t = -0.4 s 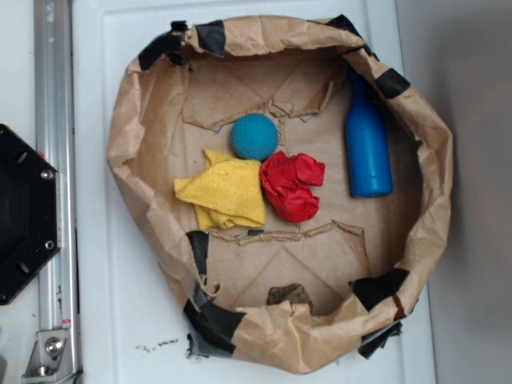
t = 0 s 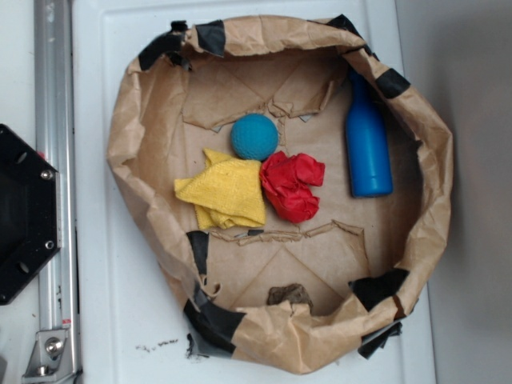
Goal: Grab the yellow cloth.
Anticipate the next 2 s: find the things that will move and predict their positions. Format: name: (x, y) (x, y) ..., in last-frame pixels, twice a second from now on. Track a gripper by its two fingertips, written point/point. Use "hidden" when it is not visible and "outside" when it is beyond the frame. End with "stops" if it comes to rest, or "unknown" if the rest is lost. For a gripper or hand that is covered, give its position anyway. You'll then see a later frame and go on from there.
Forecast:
black robot gripper: outside (133, 154)/(198, 156) (200, 174)/(268, 187) (189, 198)/(247, 217) (214, 186)/(257, 198)

